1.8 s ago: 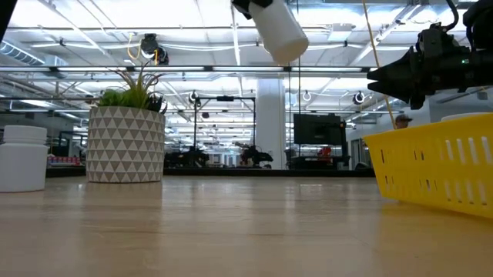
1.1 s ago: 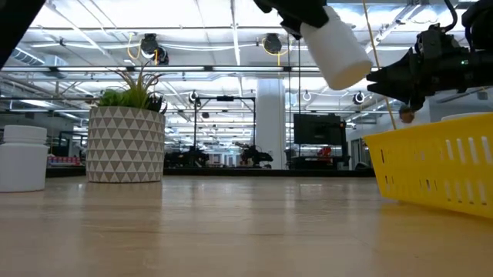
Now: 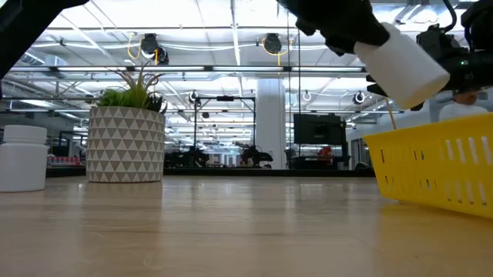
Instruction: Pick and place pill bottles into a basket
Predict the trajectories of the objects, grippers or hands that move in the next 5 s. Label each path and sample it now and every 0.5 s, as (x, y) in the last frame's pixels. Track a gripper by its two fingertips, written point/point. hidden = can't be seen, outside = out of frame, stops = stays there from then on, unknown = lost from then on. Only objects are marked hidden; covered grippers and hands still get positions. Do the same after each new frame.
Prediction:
white pill bottle: (401, 66) (379, 93) (358, 121) (336, 140) (315, 149) (301, 156) stops
yellow plastic basket: (456, 165) (447, 165) (437, 165) (417, 165) (380, 165) (357, 165) stops
large white pill bottle: (471, 158) (478, 158) (484, 158) (467, 158) (413, 158) (381, 158) stops
robot's left gripper: (393, 47)/(385, 35) (381, 81)/(375, 72) (364, 105)/(356, 96) (331, 125)/(322, 119) (309, 134)/(300, 130) (302, 137)/(291, 134) (322, 119)/(304, 112) (220, 101)/(203, 95) (193, 83)/(188, 73) (149, 71)/(145, 47) (94, 113)/(74, 88)

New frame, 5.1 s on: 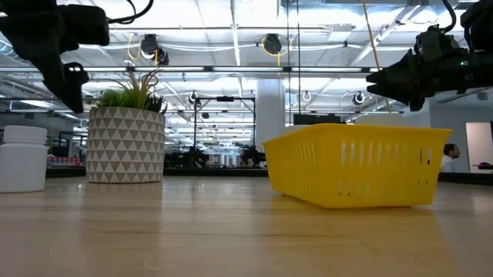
white pill bottle: (22, 158) (22, 158) (22, 158) (22, 158) (37, 159) (97, 160) (130, 161) stops
robot's left gripper: (85, 113)/(63, 84) (39, 153)/outside (38, 160)/outside (37, 160)/outside (34, 157)/(14, 154) (76, 137)/(76, 137) (105, 114)/(99, 111) (151, 116)/(137, 112) (144, 133)/(123, 128) (143, 146)/(120, 142) (146, 149)/(124, 147)

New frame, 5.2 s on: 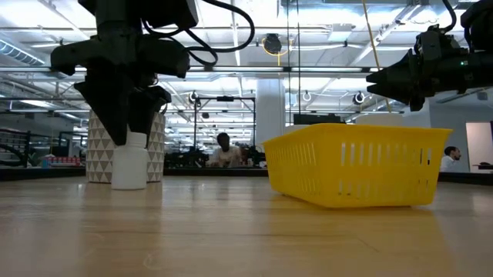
white pill bottle: (300, 158) (300, 158) (300, 158) (300, 158) (300, 158) (300, 158) (300, 158) (300, 158) (305, 158) (312, 159) (324, 159)
white pill bottle: (130, 161) (130, 161) (130, 161) (136, 162) (167, 111) (204, 86) (246, 78) (289, 70) (301, 102) (303, 138) (295, 152)
yellow plastic basket: (357, 165) (357, 165) (357, 165) (357, 165) (357, 165) (357, 165) (357, 165) (357, 165) (355, 165) (349, 165) (336, 165)
large white pill bottle: (381, 158) (381, 158) (381, 158) (381, 158) (381, 158) (381, 158) (381, 158) (381, 158) (378, 158) (373, 158) (360, 158)
robot's left gripper: (147, 149)/(126, 146) (149, 149)/(128, 147) (145, 155)/(125, 154) (149, 155)/(135, 156) (153, 143)/(137, 141) (228, 40)/(217, 30) (279, 66)/(264, 59) (303, 56)/(289, 47) (310, 96)/(296, 90) (313, 127)/(300, 123) (305, 134)/(293, 133)

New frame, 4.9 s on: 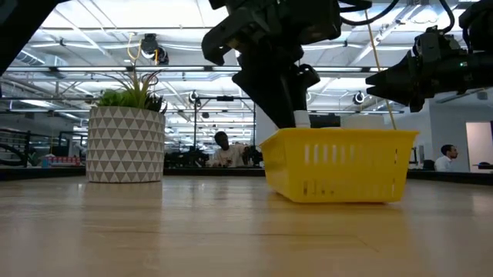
white pill bottle: (297, 150) (287, 158) (285, 160) stops
yellow plastic basket: (337, 165) (329, 165) (324, 165) stops
large white pill bottle: (362, 158) (350, 158) (341, 158) stops
robot's left gripper: (306, 133)/(294, 131) (297, 141)/(285, 140) (294, 146)/(282, 146) (313, 132)/(293, 136) (300, 69)/(286, 58) (213, 25)/outside (130, 20)/outside outside outside outside outside

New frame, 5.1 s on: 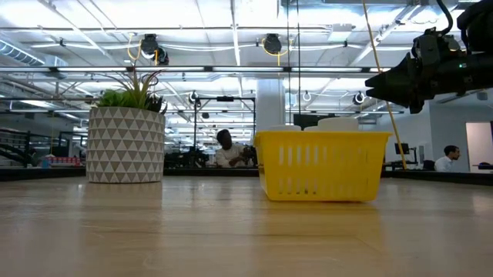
robot's left gripper: outside outside outside (33, 103)/outside outside outside outside outside outside outside outside

